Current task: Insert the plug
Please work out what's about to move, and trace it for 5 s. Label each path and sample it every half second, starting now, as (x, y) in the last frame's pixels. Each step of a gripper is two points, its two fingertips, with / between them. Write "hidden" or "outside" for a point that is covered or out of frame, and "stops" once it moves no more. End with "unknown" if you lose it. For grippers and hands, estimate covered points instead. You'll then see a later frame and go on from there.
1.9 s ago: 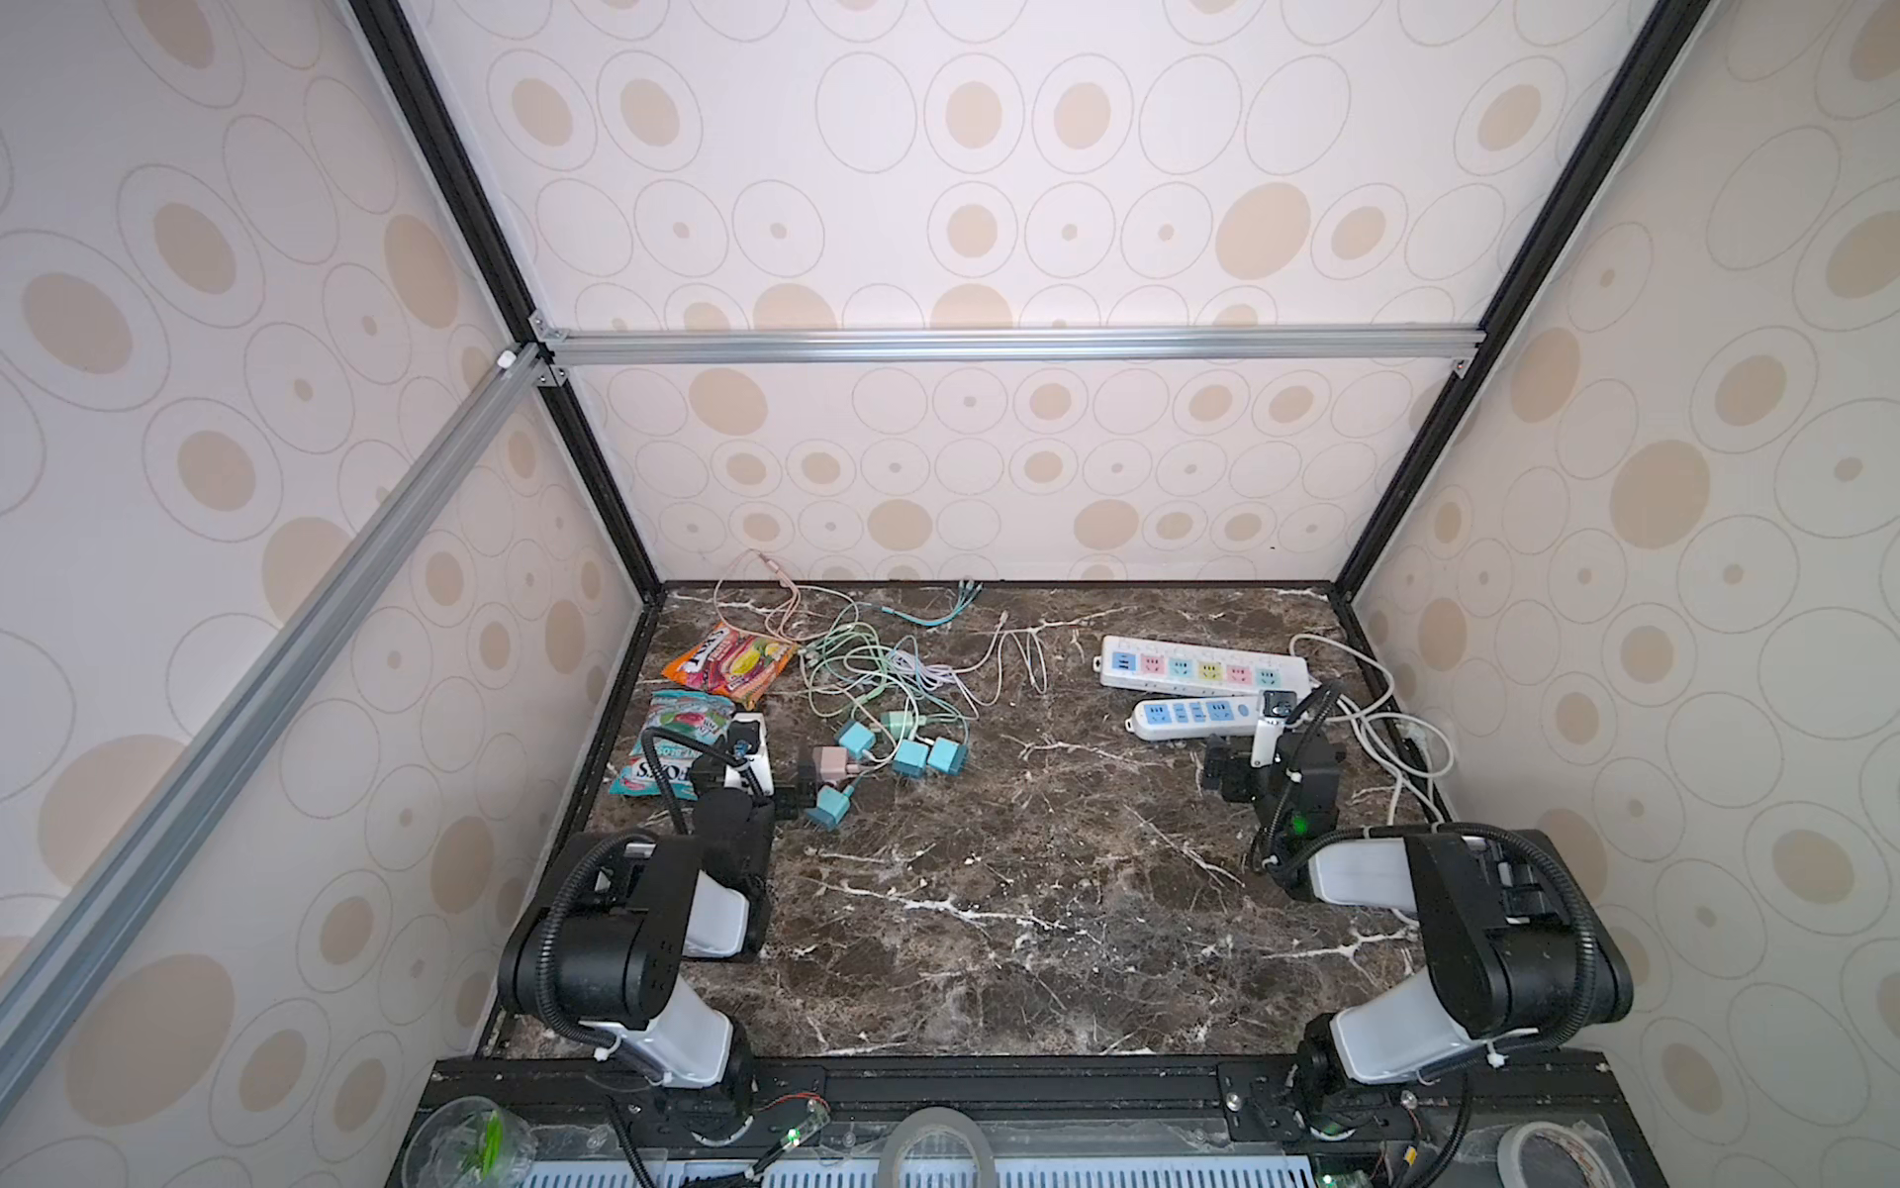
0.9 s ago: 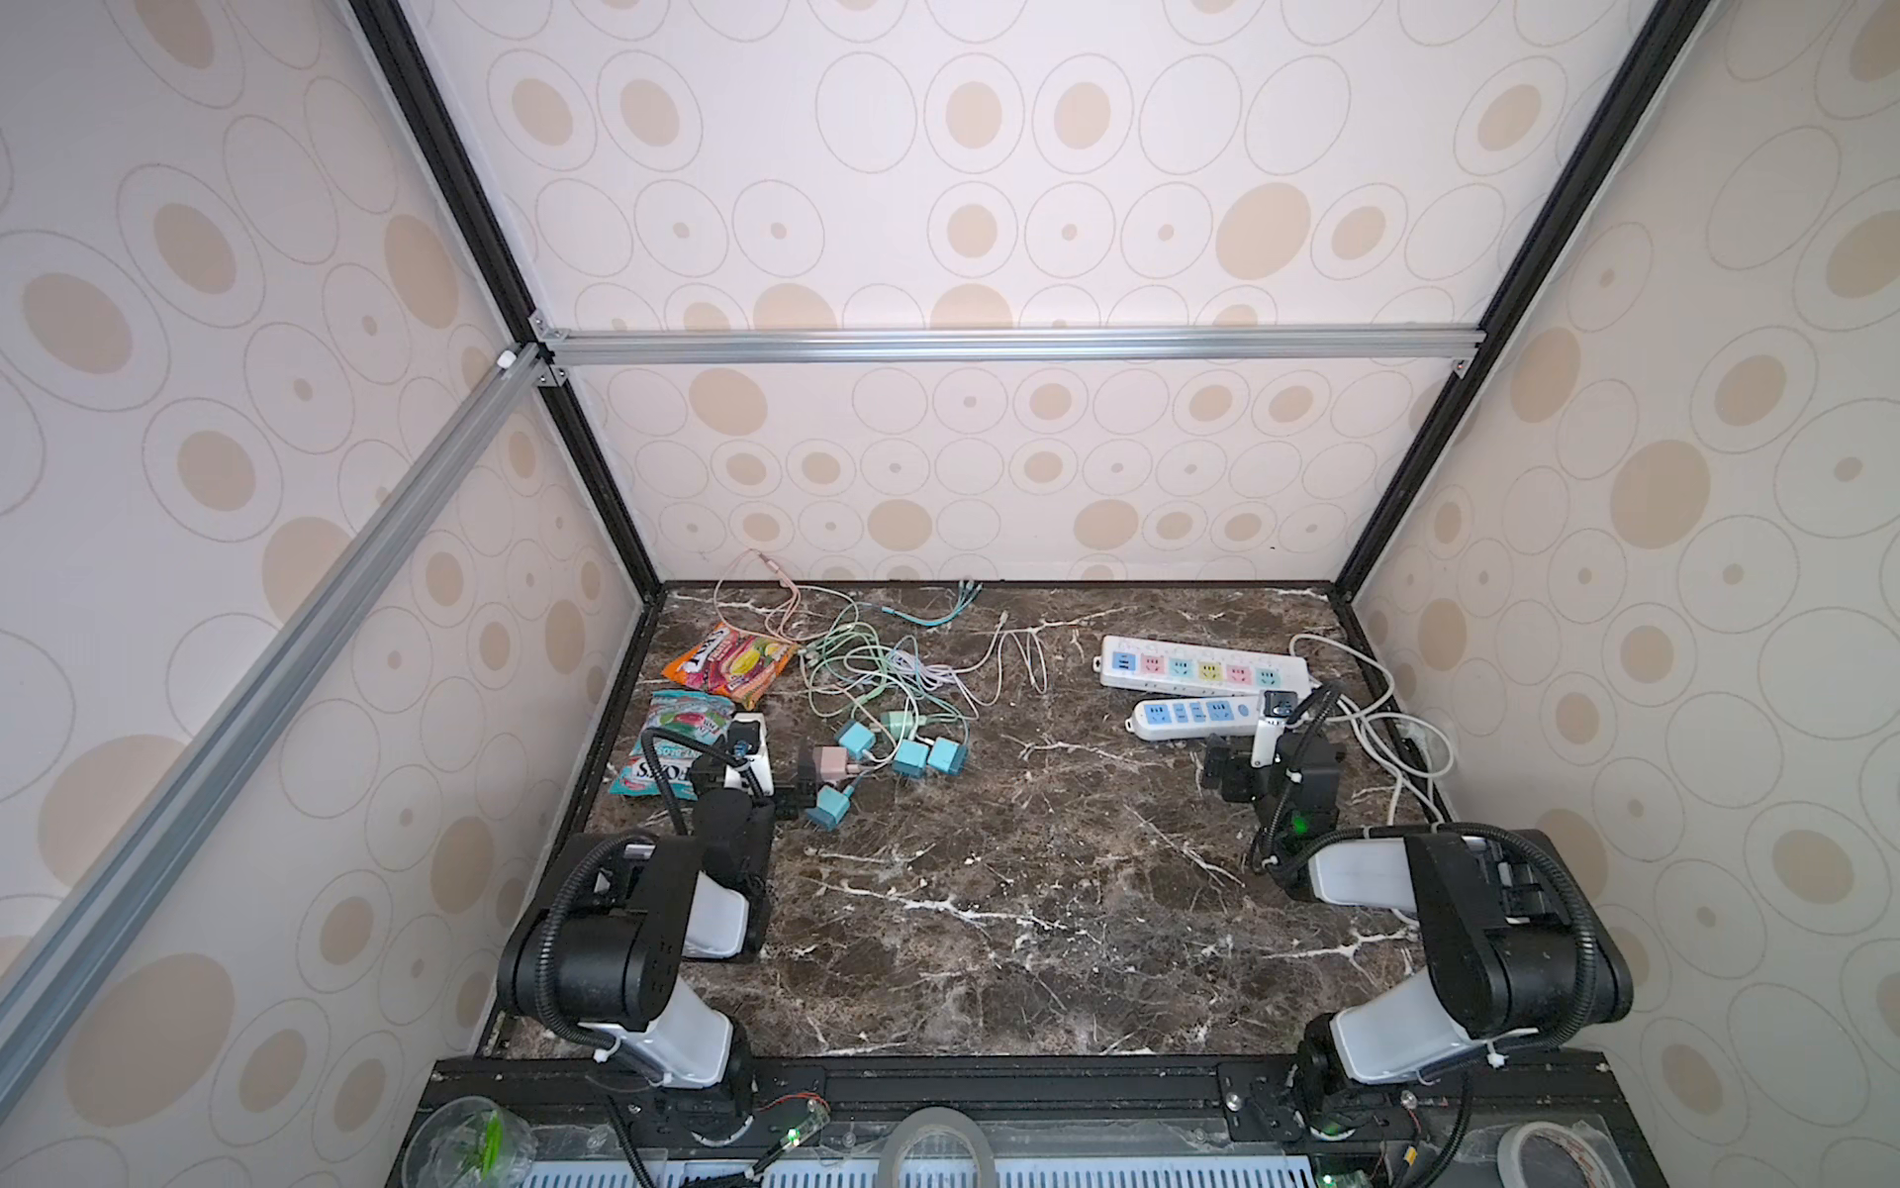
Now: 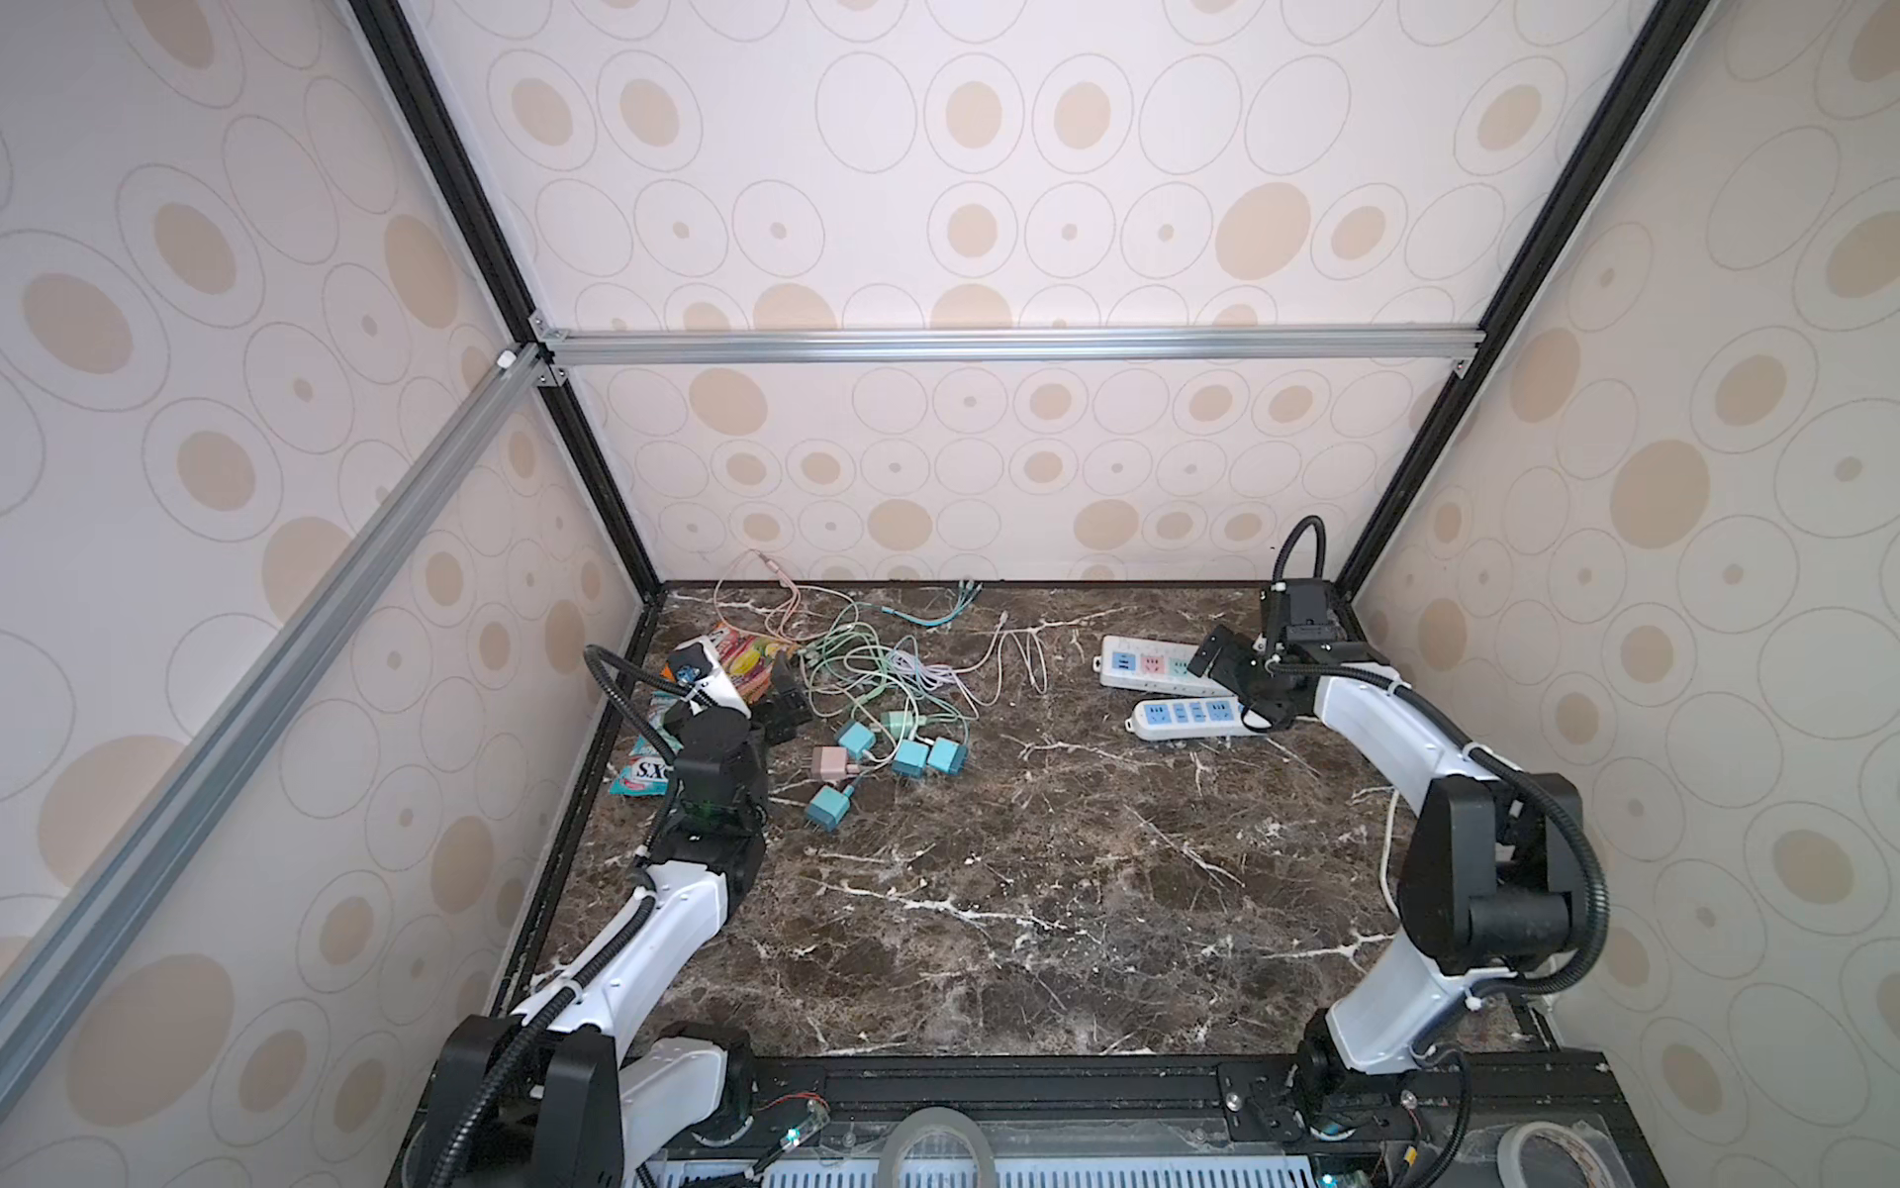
small white power strip with blue sockets: (1202, 716) (1202, 716) (1202, 716) (1210, 743) (1217, 770) (1211, 819) (1184, 874) (1122, 887) stops
robot's left gripper: (706, 683)/(781, 656) (716, 699)/(791, 676) (709, 721)/(786, 696) (713, 731)/(788, 706) (716, 736)/(791, 713) (734, 741)/(807, 720) (745, 746)/(815, 722) (747, 757)/(817, 734) (758, 757)/(828, 735) (835, 743)/(907, 730) (945, 728)/(1014, 722)
robot's right gripper: (1203, 655)/(1262, 692) (1182, 648)/(1216, 703) (1202, 664)/(1226, 718) (1206, 694)/(1225, 741) (1211, 727)/(1226, 766) (1223, 797)/(1236, 834) (1180, 855)/(1191, 896) (1108, 866)/(1119, 911) (1103, 842)/(1119, 904) (1135, 779)/(1169, 845) (1193, 674)/(1248, 716)

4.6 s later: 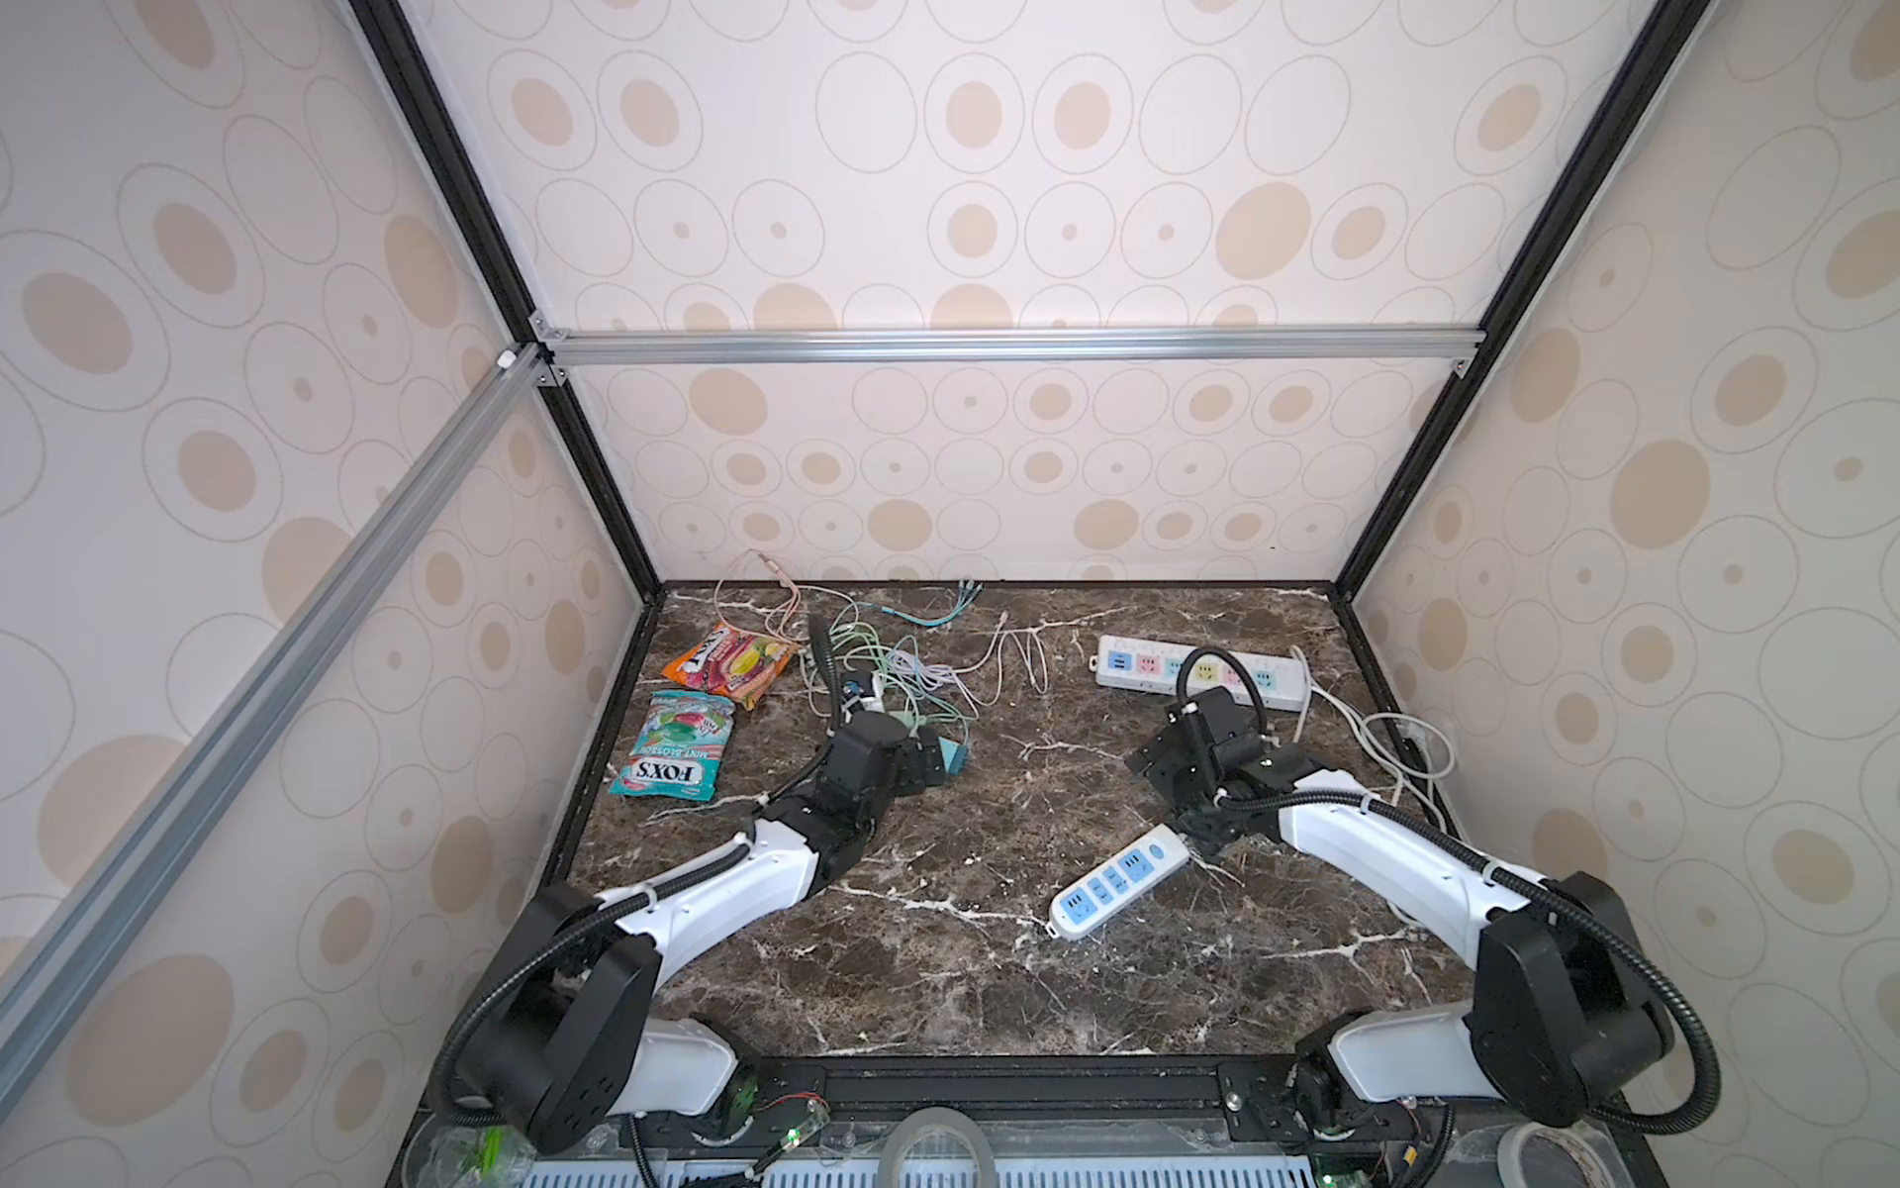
long white power strip with multicoloured sockets: (1202, 671) (1202, 671) (1202, 671) (1202, 678) (1182, 722) (1165, 743) (1154, 757) (1147, 760) (1122, 770) (1087, 787) (1081, 781)
robot's left gripper: (858, 741)/(930, 731) (953, 731)/(1021, 725) (952, 736)/(1021, 728) (944, 734)/(1014, 725) (958, 736)/(1027, 732) (967, 735)/(1036, 732) (957, 730)/(1028, 727) (943, 730)/(1014, 727) (874, 724)/(945, 713) (835, 750)/(906, 733) (820, 761)/(892, 746)
robot's right gripper: (1139, 761)/(1185, 820) (1197, 660)/(1249, 699) (1182, 605)/(1233, 633) (1203, 610)/(1251, 643) (1179, 675)/(1227, 709) (1125, 705)/(1178, 710) (1127, 761)/(1162, 726) (1151, 786)/(1160, 737) (1112, 776)/(1099, 727) (1081, 803)/(1076, 754) (1075, 796)/(1079, 732)

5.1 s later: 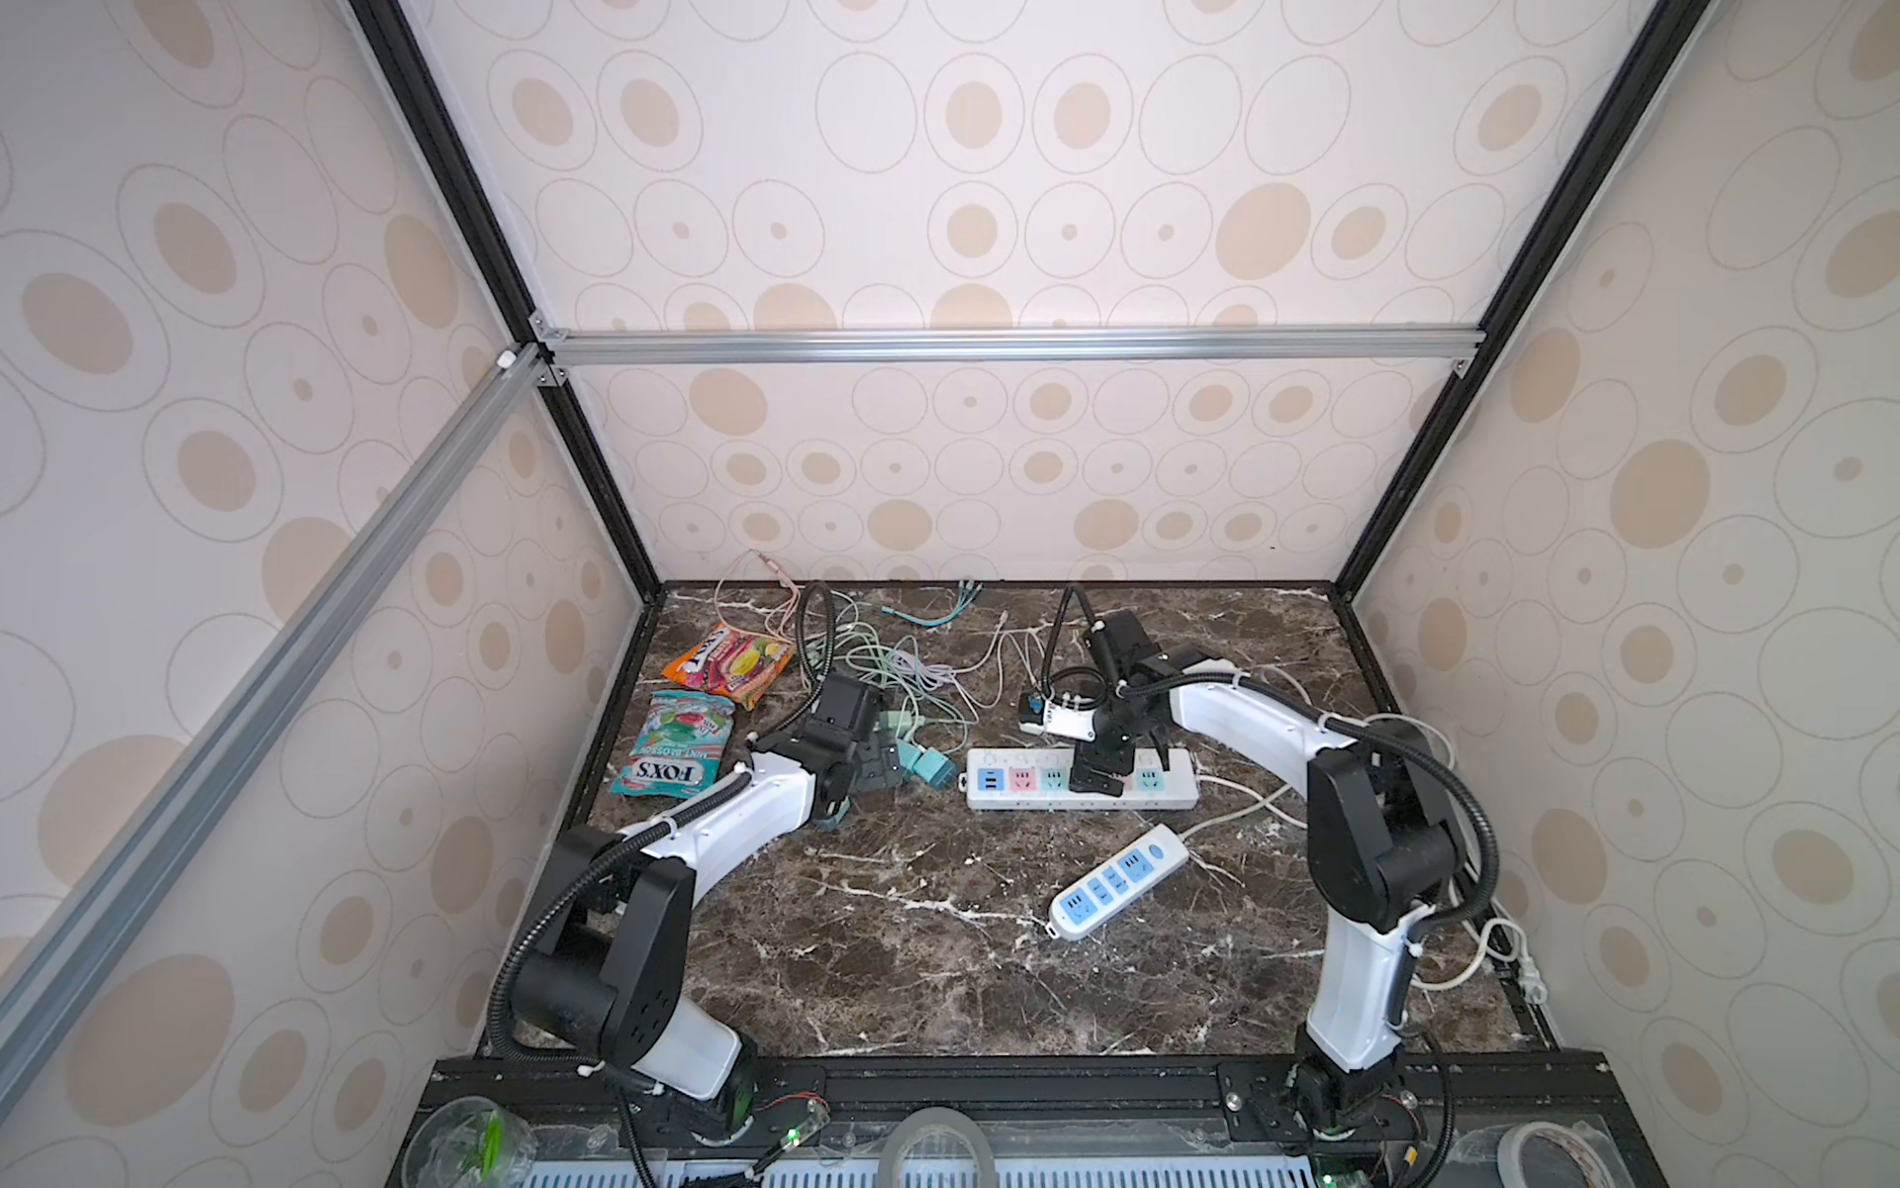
teal charger plug: (828, 805) hidden hidden hidden hidden (884, 553) (888, 494) (864, 472) (825, 474) (833, 498) (906, 519)
teal charging cable: (906, 659) (906, 659) (906, 659) (907, 654) (915, 626) (924, 584) (930, 535) (924, 510) (920, 501) (948, 510) (1044, 536)
robot's left gripper: (809, 768)/(880, 755) (812, 806)/(879, 805) (834, 826)/(886, 831) (845, 826)/(873, 828) (849, 710)/(880, 710) (874, 570)/(907, 572) (872, 511)/(907, 516) (868, 485)/(903, 492) (798, 495)/(839, 498) (804, 515)/(844, 518) (887, 538)/(923, 548)
robot's right gripper: (1071, 784)/(1079, 719) (1081, 699)/(1140, 655) (1115, 641)/(1192, 625) (1131, 637)/(1210, 627) (1099, 646)/(1173, 629) (977, 696)/(1024, 649) (906, 672)/(941, 635) (878, 626)/(901, 607) (890, 551)/(891, 550) (906, 465)/(907, 465) (1050, 480)/(1051, 479)

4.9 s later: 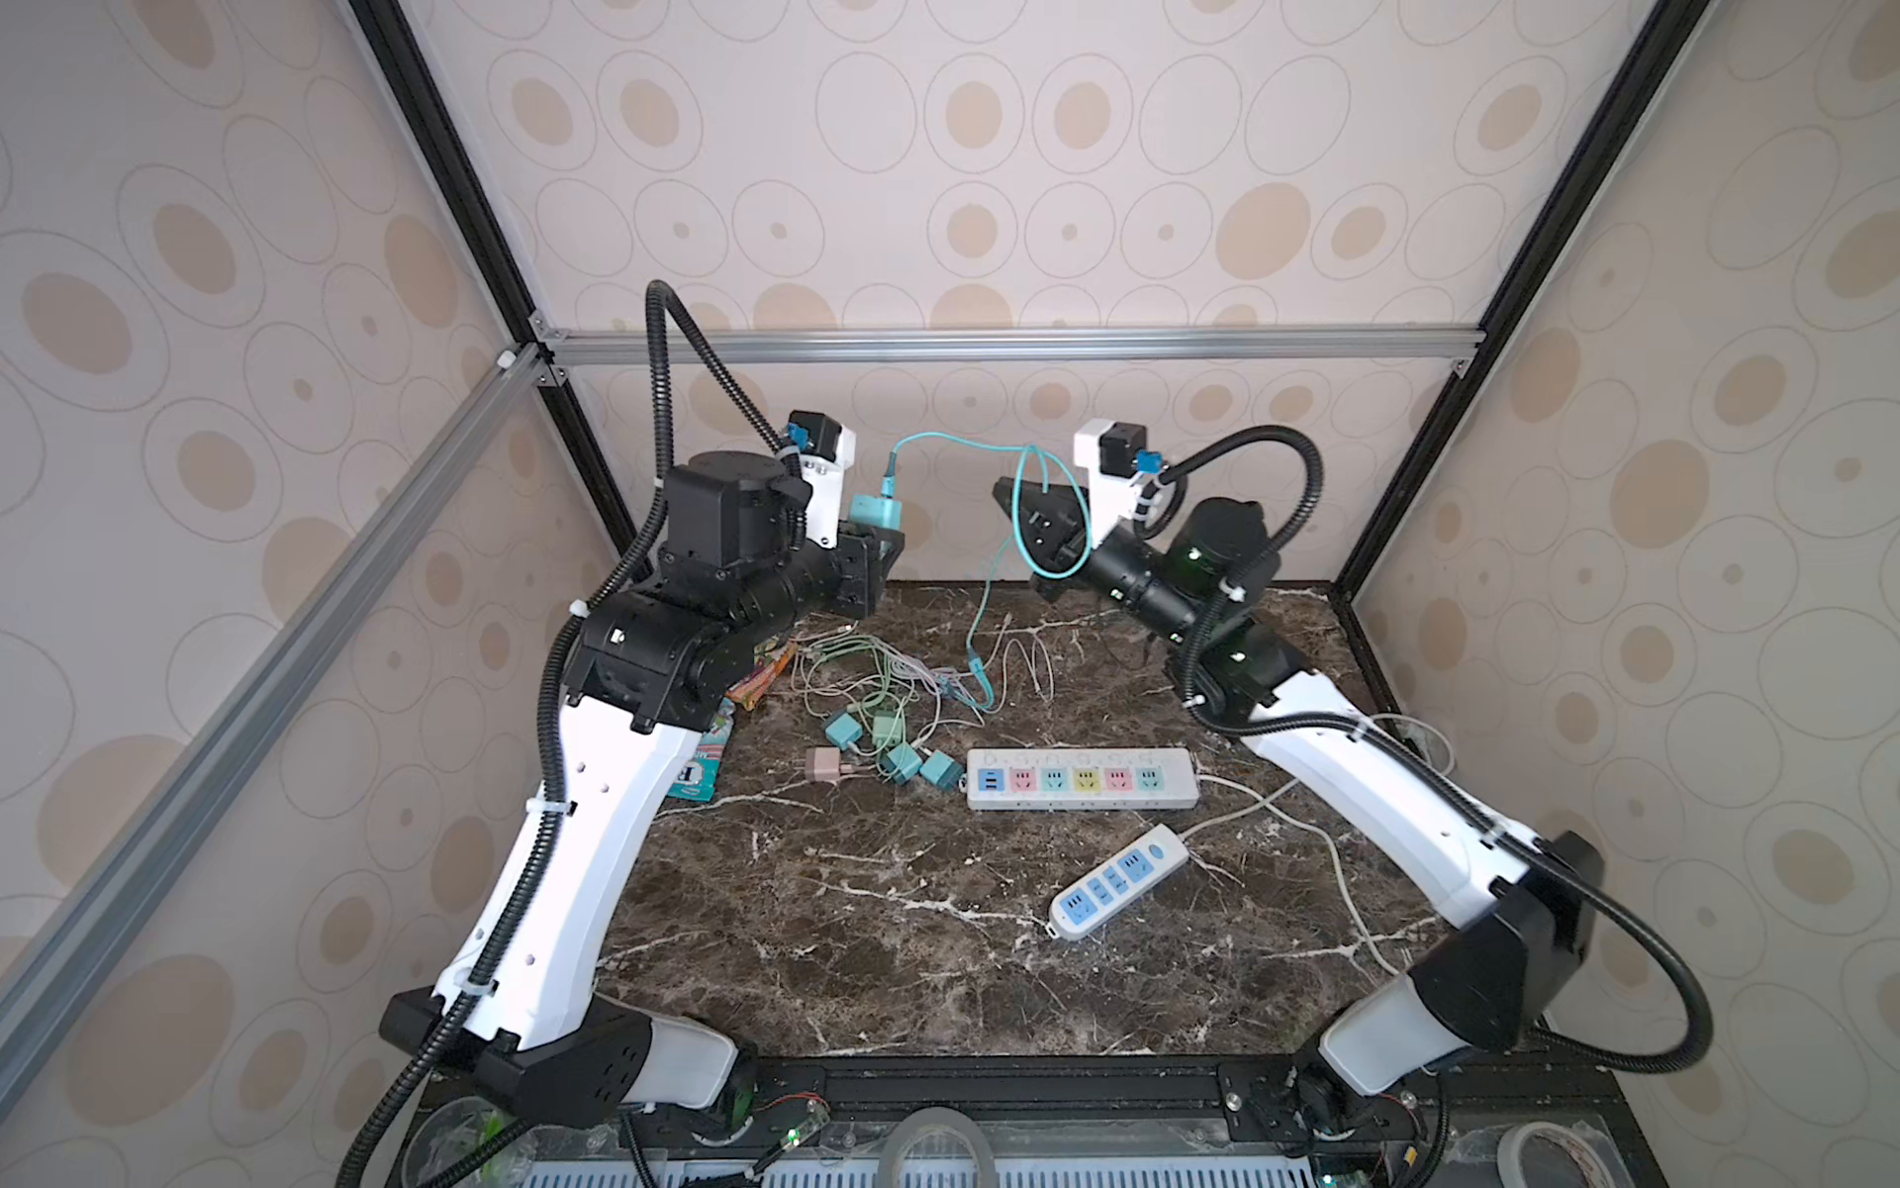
teal charger plug: (876, 517) (1027, 526) (1067, 551) (1107, 576) (1131, 602) (1131, 631) (1131, 660) (1135, 671) (1141, 670) (1148, 668) (1145, 693)
teal charging cable: (1009, 532) (1182, 552) (1170, 591) (1159, 630) (1155, 656) (1164, 662) (1172, 669) (1172, 667) (1166, 661) (1159, 655) (1133, 647)
robot's left gripper: (860, 532)/(897, 540) (1014, 540)/(1044, 554) (1112, 503)/(1143, 513) (1119, 547)/(1146, 555) (1113, 593)/(1138, 602) (1107, 617)/(1128, 634) (1121, 642)/(1135, 666) (1124, 653)/(1135, 681) (1132, 655)/(1142, 684) (1133, 657)/(1142, 687) (1101, 637)/(1138, 703)
robot's right gripper: (1000, 485)/(1001, 484) (1188, 493)/(1189, 492) (1239, 421)/(1240, 421) (1179, 549)/(1224, 549) (1214, 642)/(1280, 653) (1194, 650)/(1250, 658) (1163, 658)/(1191, 672) (1151, 666)/(1167, 672) stops

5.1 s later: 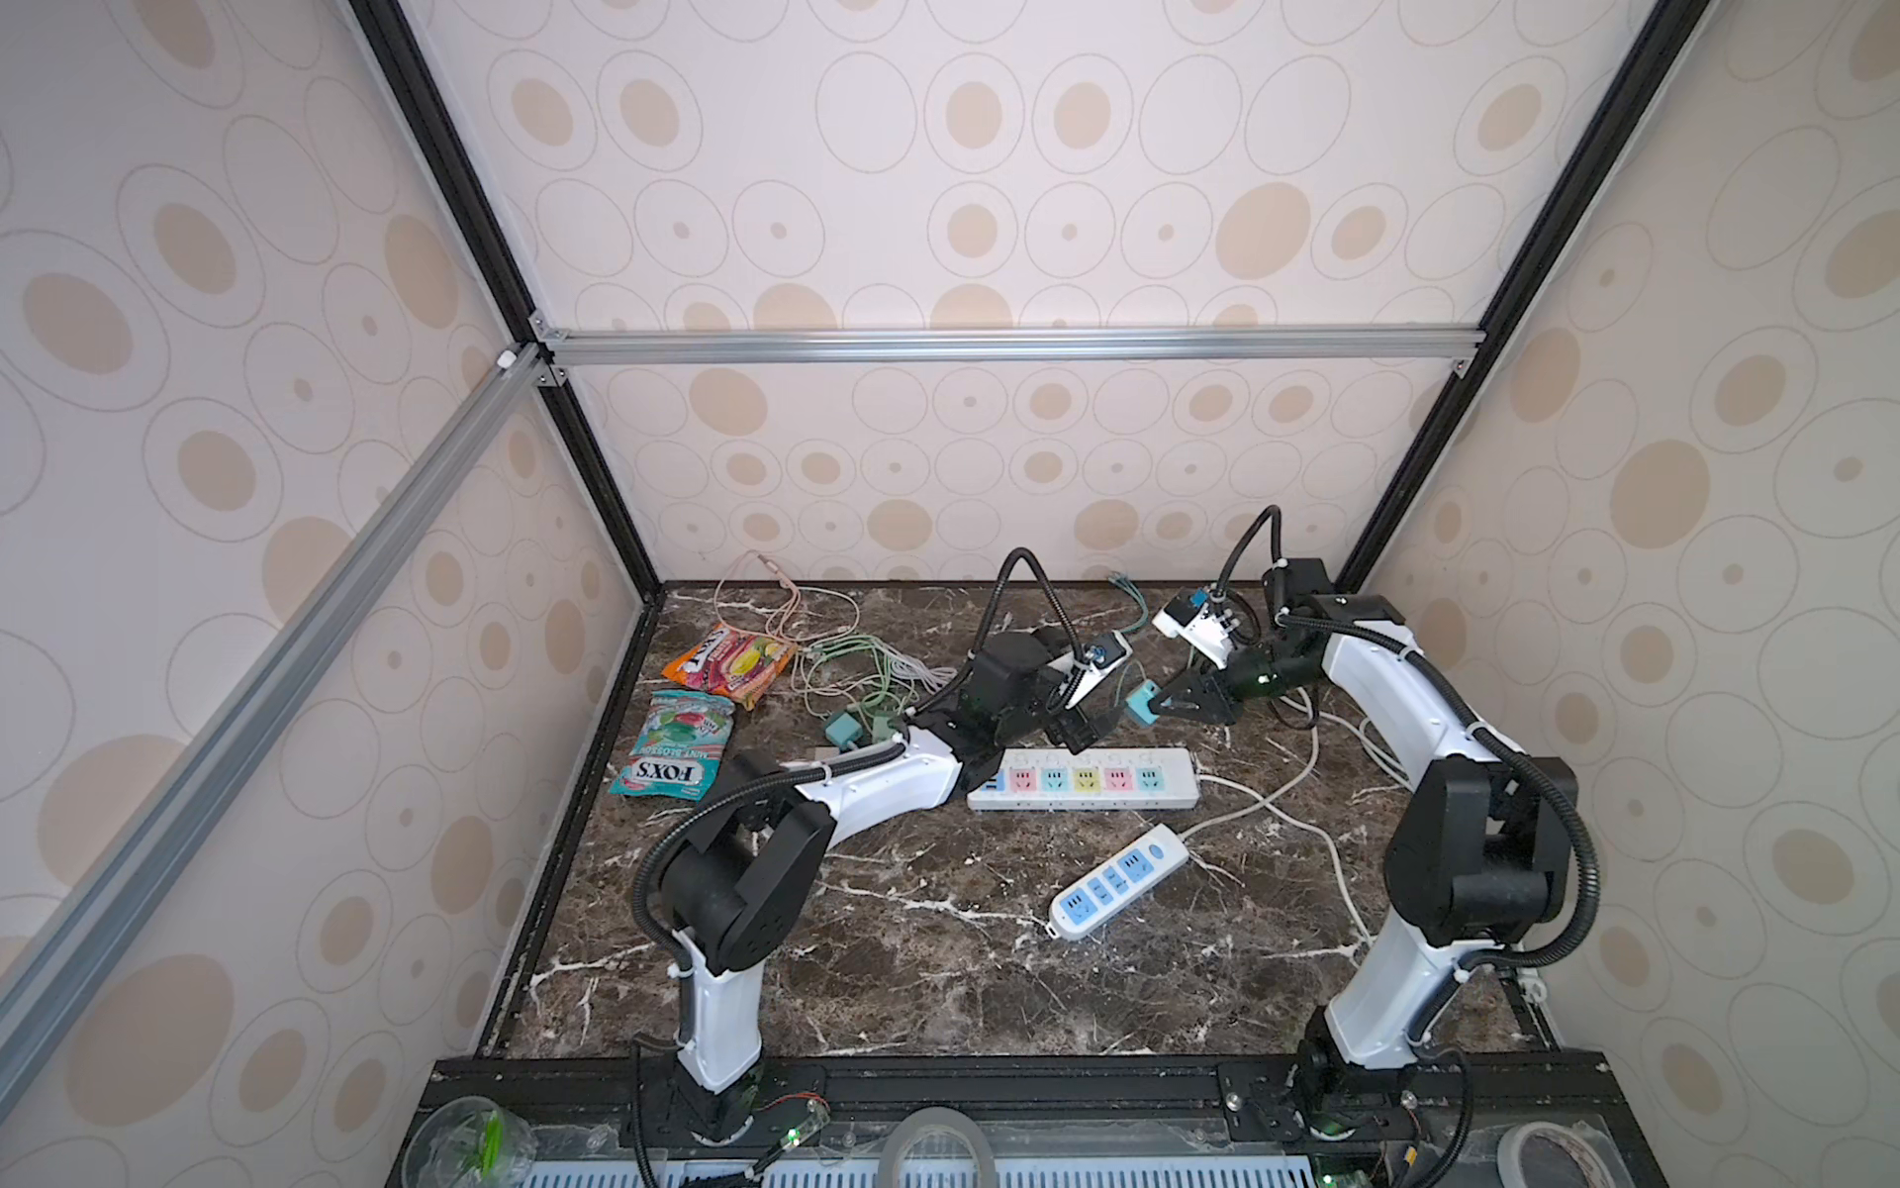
teal charger plug: (1143, 701) (1153, 739) (1159, 760) stops
teal charging cable: (1125, 644) (1110, 660) (1098, 671) (1098, 671) (1098, 671) (1098, 671) (1098, 671) (1098, 671) (1104, 682) stops
robot's left gripper: (1082, 639)/(1124, 703) (978, 632)/(1049, 668) (881, 643)/(964, 654) (862, 662)/(944, 671) (861, 664)/(944, 673) (859, 670)/(941, 678) (861, 680)/(942, 688) (866, 682)/(944, 687) (850, 682)/(926, 680) (840, 693)/(916, 690) (823, 699)/(900, 694)
robot's right gripper: (1152, 703)/(1158, 693) (1173, 753)/(1175, 739) (1168, 759)/(1169, 745) (1160, 755)/(1159, 741) (1159, 765)/(1157, 750) (1158, 769)/(1156, 745) (1164, 773)/(1171, 707) (1148, 699)/(1195, 647) (1077, 651)/(1127, 647) (1064, 644)/(1099, 655) (1071, 648)/(1072, 649)

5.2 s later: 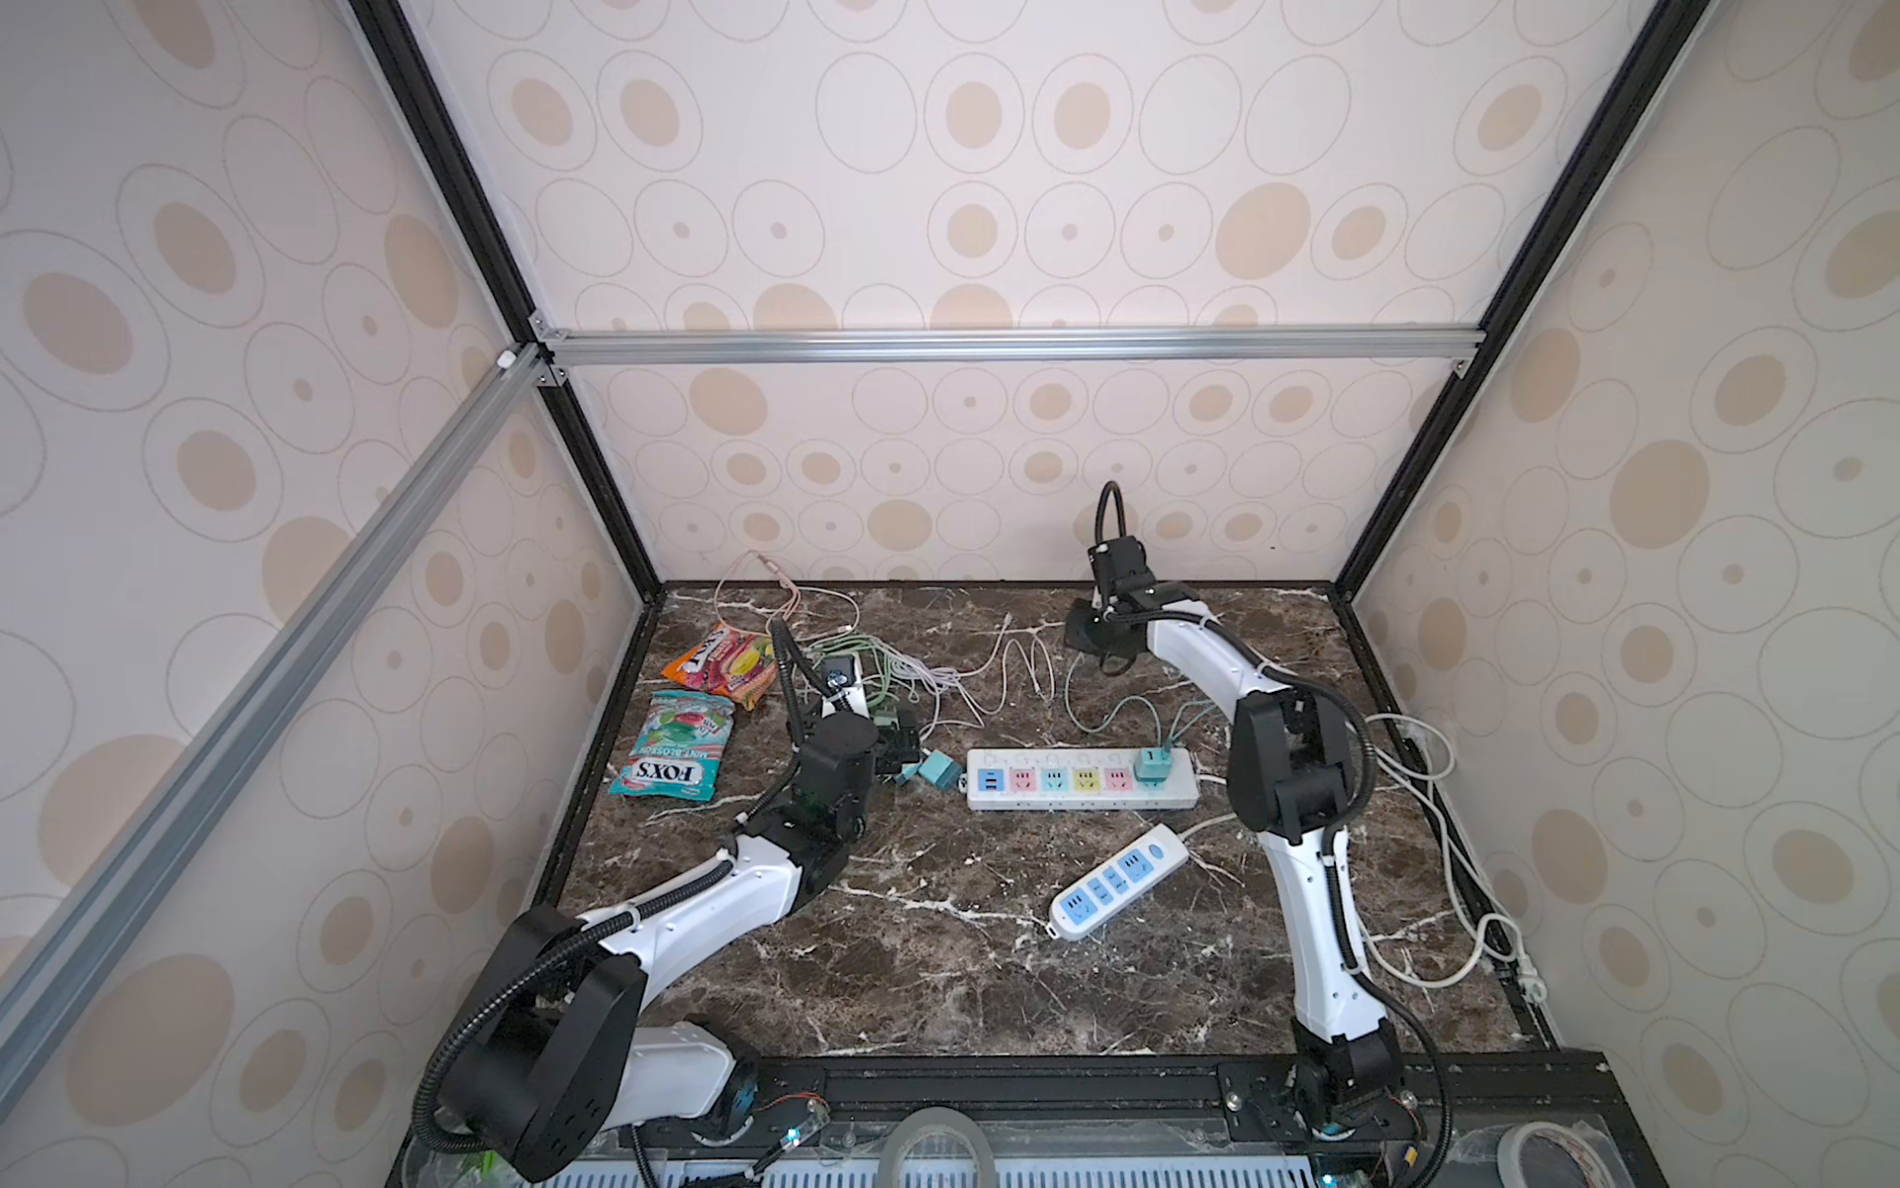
teal charging cable: (1122, 683) (1211, 662) (1208, 680) (1180, 675) (1166, 677) stops
robot's left gripper: (823, 700)/(900, 695) (834, 703)/(910, 702) (838, 697)/(913, 695) (825, 702)/(901, 694) (828, 718)/(901, 707) (871, 769)/(937, 745) (911, 778)/(961, 747) (922, 782)/(961, 755) (925, 790)/(960, 765) (934, 786)/(954, 772) (922, 750)/(949, 739)
robot's right gripper: (1082, 627)/(1083, 628) (1268, 542)/(1269, 543) (1249, 596)/(1252, 597) (1227, 599)/(1291, 618) (1219, 594)/(1272, 622) (1178, 616)/(1227, 640) (1172, 634)/(1223, 655) (1171, 649)/(1224, 666) (1170, 652)/(1223, 669) (1172, 652)/(1225, 669) (1148, 651)/(1198, 658)

